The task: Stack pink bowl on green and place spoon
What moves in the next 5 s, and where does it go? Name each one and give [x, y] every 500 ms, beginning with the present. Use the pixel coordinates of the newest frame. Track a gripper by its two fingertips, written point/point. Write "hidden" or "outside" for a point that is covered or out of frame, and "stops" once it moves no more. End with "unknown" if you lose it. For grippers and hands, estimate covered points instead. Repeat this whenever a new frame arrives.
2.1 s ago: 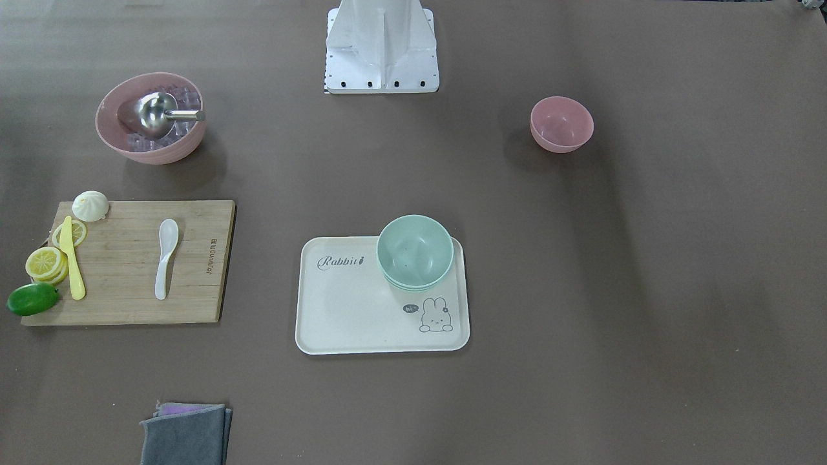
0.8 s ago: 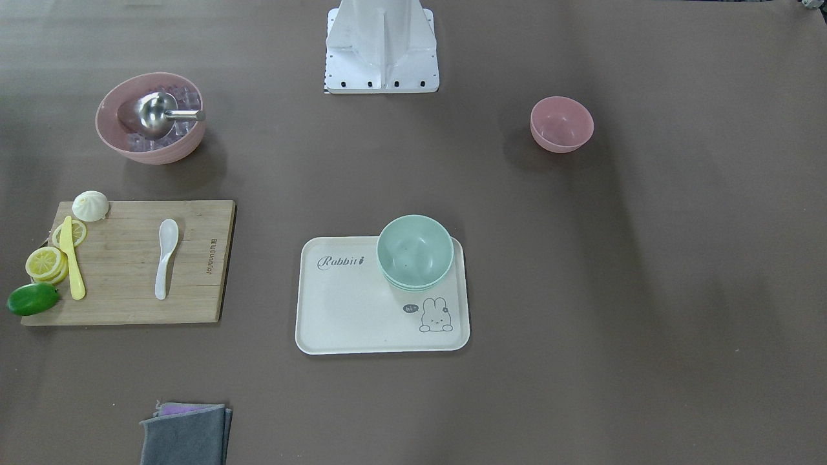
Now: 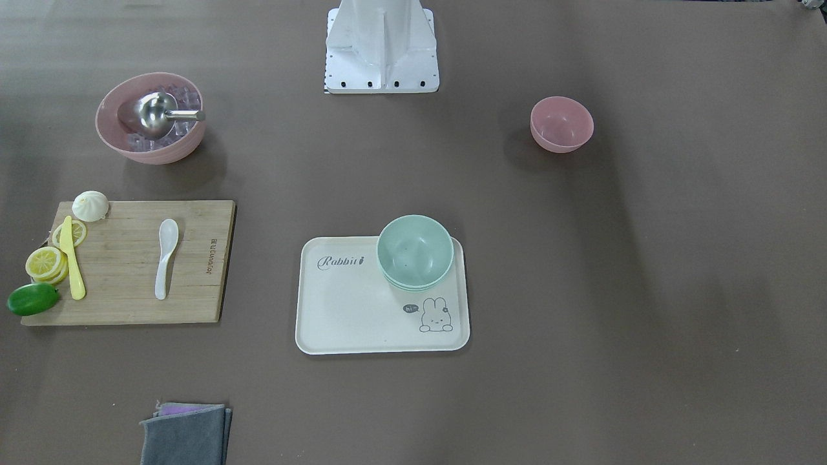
robot's left gripper: outside outside outside outside outside outside/[825, 205] [710, 191]/[668, 195] [636, 137]/[599, 141] [627, 120]/[591, 121] [612, 125]/[578, 125] [594, 128]/[573, 128]

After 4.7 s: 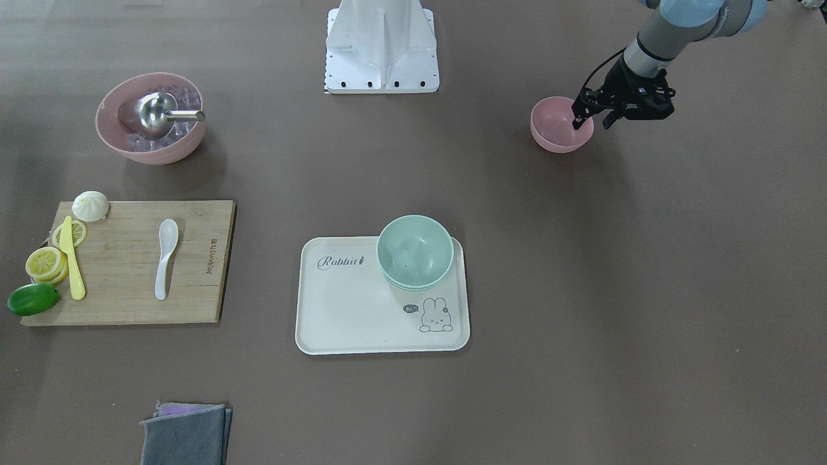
small pink bowl: [561, 124] [560, 124] [555, 124] [547, 124] [537, 126] [510, 147] [493, 159] stops
robot's left gripper: [604, 127]/[574, 127] [589, 129]/[574, 129] [583, 127]/[581, 127] [582, 115]/[581, 114] [560, 134]/[558, 134] [526, 157]/[525, 157] stops
robot's right gripper: outside outside outside outside [13, 251]/outside [146, 276]/[93, 276] [177, 278]/[128, 276] [189, 270]/[142, 268] [185, 269]/[157, 269] [184, 269]/[161, 269] [178, 270]/[170, 270]

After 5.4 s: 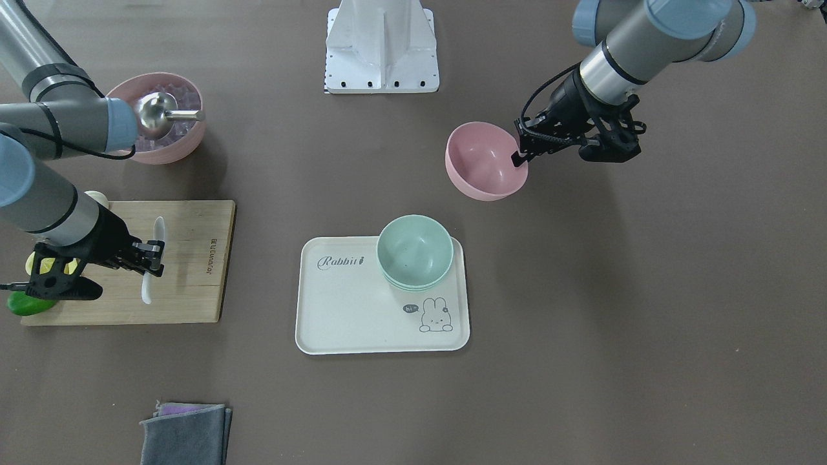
small pink bowl: [486, 161] [465, 187] [444, 212] [429, 227] [422, 232] [416, 238] [416, 247] stops
white spoon: [154, 257] [157, 254] [160, 252] [163, 251] [166, 251] [168, 252] [168, 252] [224, 243] [288, 232] [351, 223] [391, 240]
robot's left gripper: [517, 164]/[515, 164] [490, 201]/[488, 201] [475, 223]/[473, 222] [458, 230]/[456, 230] [451, 236]/[449, 236] [449, 237]/[447, 237] [455, 242]/[445, 241] [471, 240]/[433, 238] [551, 249]/[510, 249] [686, 240]/[645, 233] [740, 226]/[699, 219]
robot's right gripper: [171, 272]/[163, 272] [167, 268]/[158, 268] [174, 266]/[166, 267] [181, 268]/[173, 269] [185, 268]/[176, 268] [185, 268]/[177, 268] [185, 267]/[177, 268] [190, 267]/[181, 268] [255, 258]/[246, 259] [367, 245]/[358, 245] [420, 264]/[412, 265]

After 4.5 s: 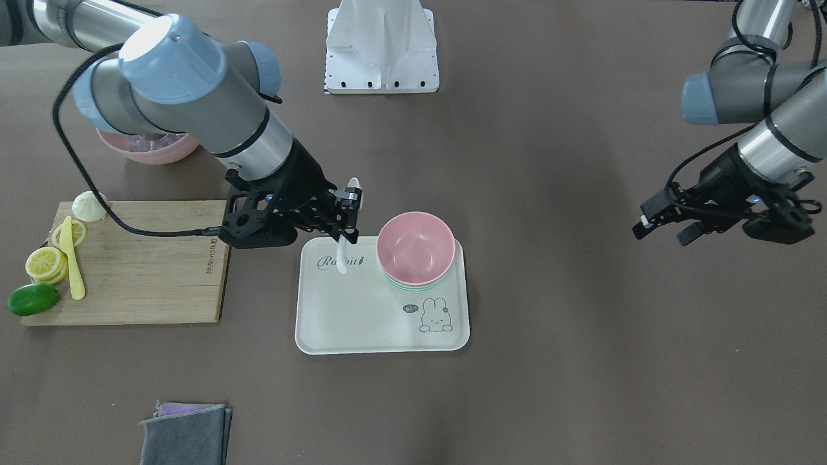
white spoon: [348, 222] [388, 238] [415, 253] [414, 262] stops
robot's left gripper: [678, 241]/[636, 234] [739, 226]/[698, 219] [744, 226]/[704, 220] [746, 226]/[706, 220] outside/[808, 222] outside outside outside outside outside outside
robot's right gripper: [359, 244]/[351, 244] [419, 263]/[410, 263] [426, 269]/[417, 270] [438, 262]/[400, 266] [297, 250]/[240, 257] [48, 243]/outside outside outside outside outside outside

